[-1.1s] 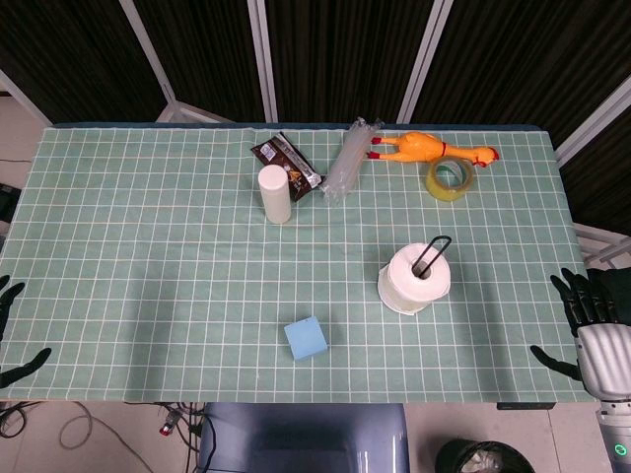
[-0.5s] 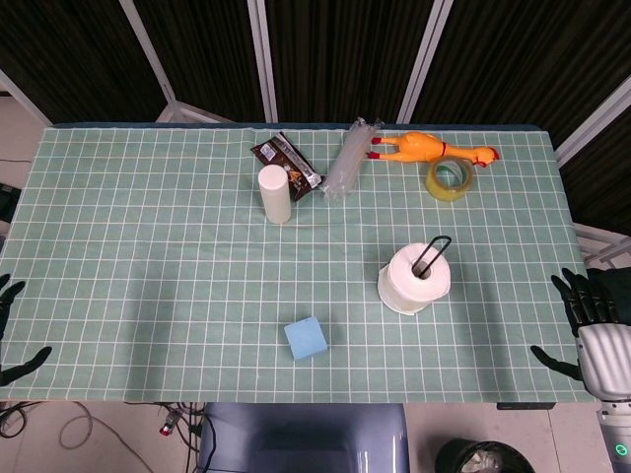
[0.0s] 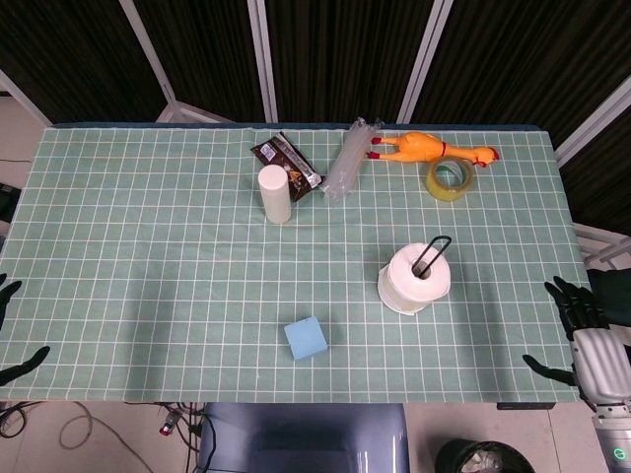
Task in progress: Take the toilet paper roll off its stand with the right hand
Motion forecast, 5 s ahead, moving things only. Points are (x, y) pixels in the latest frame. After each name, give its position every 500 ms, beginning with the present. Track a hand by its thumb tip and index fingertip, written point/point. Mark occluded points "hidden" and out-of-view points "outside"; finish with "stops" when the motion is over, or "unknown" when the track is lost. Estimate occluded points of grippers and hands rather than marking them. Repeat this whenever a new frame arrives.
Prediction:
white toilet paper roll: (414, 279) (414, 279) (414, 279) (414, 278) (413, 277) (412, 275) (414, 271) (439, 242) (510, 188) (561, 178) (527, 248)
right hand: (524, 357)/(545, 284) (476, 351)/(500, 281) (438, 332)/(467, 272) (419, 319)/(452, 265) (407, 308)/(444, 258) (403, 302)/(443, 260) (405, 296)/(448, 257) (428, 273)/(479, 228) (495, 228)/(558, 173) (542, 218)/(612, 165) (513, 279)/(573, 233)

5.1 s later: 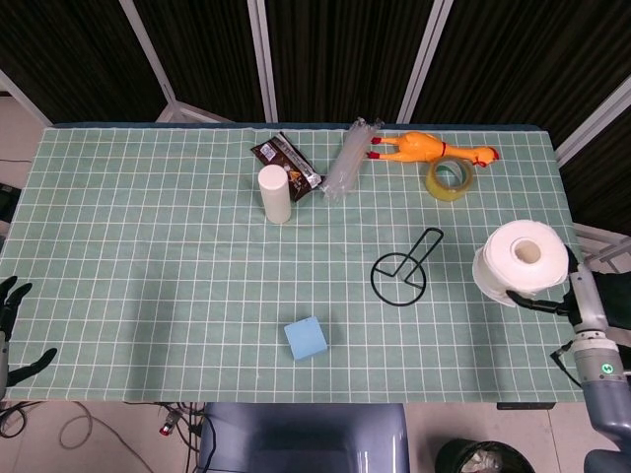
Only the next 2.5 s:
white toilet paper roll: (521, 262) (491, 291) (483, 303) (485, 305) stops
right hand: (507, 292)/(565, 246) (480, 316)/(527, 275) (475, 328)/(514, 281) (494, 330)/(524, 268) (527, 339)/(554, 264) (523, 356)/(533, 285)

